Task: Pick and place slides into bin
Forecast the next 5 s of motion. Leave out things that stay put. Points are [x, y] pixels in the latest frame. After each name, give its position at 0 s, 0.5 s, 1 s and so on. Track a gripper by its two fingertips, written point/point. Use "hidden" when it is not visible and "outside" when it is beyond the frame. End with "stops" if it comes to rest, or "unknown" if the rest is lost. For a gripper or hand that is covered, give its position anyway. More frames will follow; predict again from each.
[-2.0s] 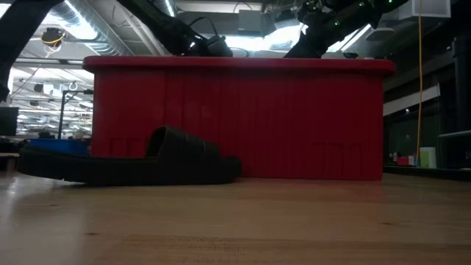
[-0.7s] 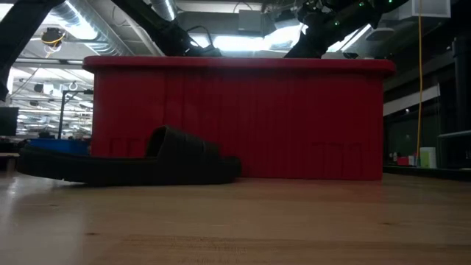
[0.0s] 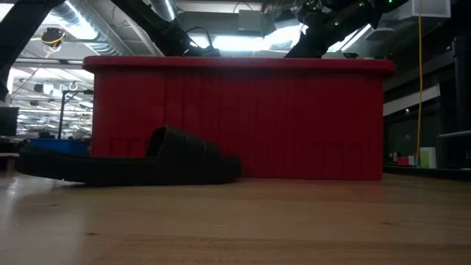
left gripper: [209, 110]/[200, 113] [200, 79]/[191, 82] [207, 46]/[201, 47] outside outside outside outside outside outside outside outside

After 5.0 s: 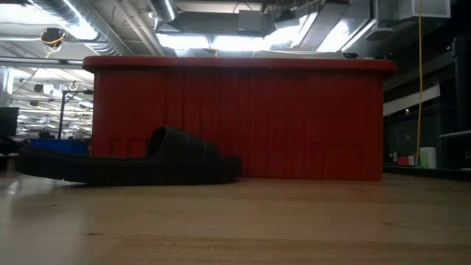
black slide sandal: hidden hidden hidden hidden hidden hidden hidden hidden [144, 22] [215, 9] [208, 2]

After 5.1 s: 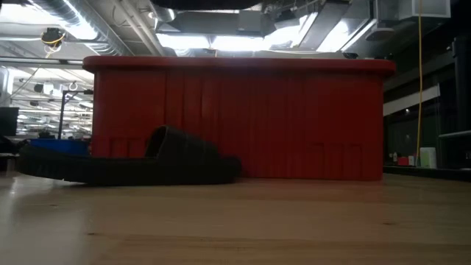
black slide sandal: [206, 1] [230, 11] [218, 3] [215, 2] [212, 2] [210, 2] hidden hidden hidden hidden hidden

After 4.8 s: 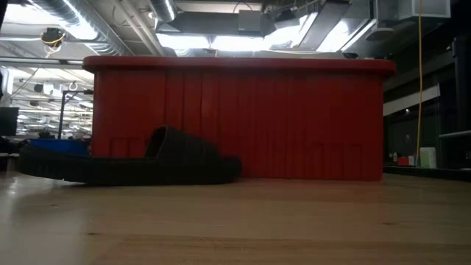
right gripper: outside outside outside outside outside outside outside outside [283, 97]/[289, 101] [280, 103]/[286, 106] [277, 109]/[283, 112]

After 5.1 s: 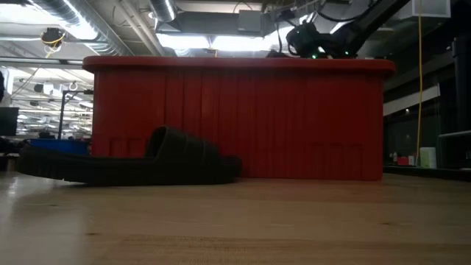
left gripper: outside outside [200, 10]/[197, 14] [197, 18]/[193, 22] [197, 19]/[193, 23] [197, 19]/[194, 23] [199, 18]/[195, 22] [199, 18]/[196, 22] [200, 17]/[196, 22] [201, 16]/[197, 20] [202, 14]/[198, 19]
right gripper: [277, 110]/[283, 113] [271, 112]/[277, 116] [268, 117]/[274, 121] [260, 122]/[266, 126] [254, 128]/[260, 132] [251, 130]/[256, 133] [250, 129]/[256, 133] [250, 129]/[256, 132] [250, 130]/[256, 133] [249, 134]/[255, 137] [248, 138]/[257, 141]

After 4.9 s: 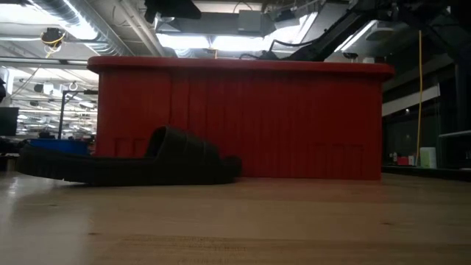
left gripper: [202, 14]/[198, 19] [202, 14]/[198, 19] [202, 14]/[198, 19] [202, 13]/[198, 18] [202, 11]/[199, 16] [202, 10]/[199, 15] outside outside outside [124, 56]/[120, 60] [128, 88]/[124, 92]
right gripper: [249, 138]/[256, 141] [247, 138]/[261, 142] [247, 138]/[261, 142] [244, 123]/[255, 127] [240, 109]/[250, 113] [242, 63]/[249, 66] [245, 30]/[252, 34] outside outside outside outside

